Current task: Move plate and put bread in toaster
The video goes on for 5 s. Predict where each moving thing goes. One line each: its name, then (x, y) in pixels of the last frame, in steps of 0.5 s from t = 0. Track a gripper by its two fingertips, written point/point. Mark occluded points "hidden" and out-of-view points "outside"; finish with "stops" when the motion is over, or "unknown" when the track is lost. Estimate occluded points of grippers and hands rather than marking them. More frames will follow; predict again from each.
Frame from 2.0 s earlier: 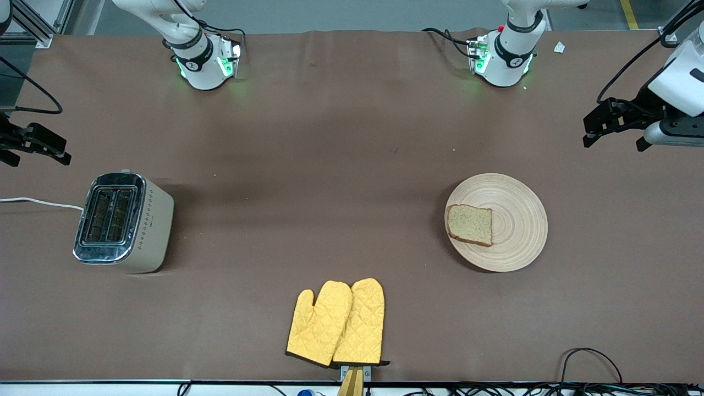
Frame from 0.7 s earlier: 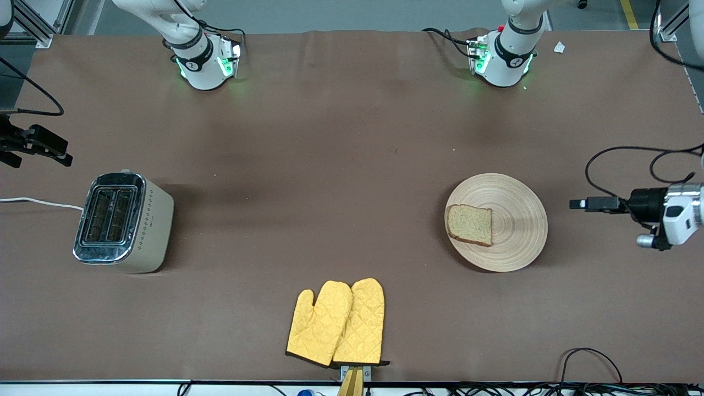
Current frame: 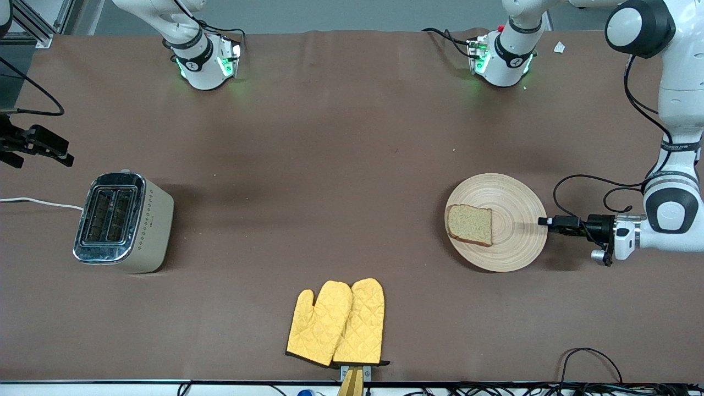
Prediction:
round wooden plate: (496, 222) (494, 222) (476, 221) (384, 236) (294, 229) (278, 223) stops
slice of bread: (470, 224) (468, 224) (449, 218) (356, 234) (269, 231) (254, 225) stops
robot's left gripper: (538, 222)/(545, 228) (535, 223)/(537, 227) (526, 229)/(527, 230) (431, 240)/(432, 241) (334, 224)/(336, 225) (314, 219)/(316, 220) (318, 230)/(330, 234) (395, 243)/(410, 247) (489, 249)/(510, 259) (557, 215)/(597, 225) (598, 158)/(648, 164)
robot's right gripper: (24, 164)/(70, 163) (24, 164)/(70, 163) (24, 164)/(70, 163) (26, 165)/(72, 164) (76, 192)/(117, 188) (148, 225)/(182, 223) (192, 220)/(221, 223) (201, 215)/(229, 219) (212, 216)/(237, 219) (218, 218)/(235, 220) (225, 218)/(235, 219)

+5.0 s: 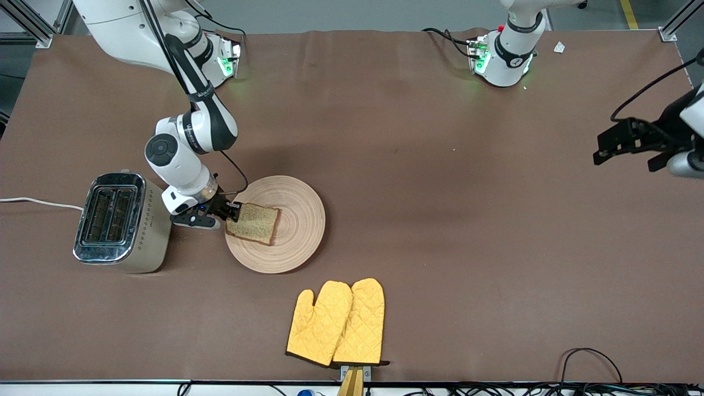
slice of bread: (253, 223) (252, 223) (229, 222) (174, 220) (114, 223) (100, 220) (110, 214) stops
robot's left gripper: (597, 161)/(647, 167) (593, 149)/(643, 152) (590, 132)/(638, 133) (590, 136)/(638, 136) stops
robot's right gripper: (225, 218)/(235, 219) (229, 219)/(231, 219) (217, 219)/(218, 219) (151, 211)/(153, 211) (78, 215)/(79, 215) (58, 210)/(60, 210) (78, 200)/(80, 200) (80, 211)/(82, 211) (72, 217)/(73, 217) (88, 216)/(92, 217) (74, 213)/(103, 223)

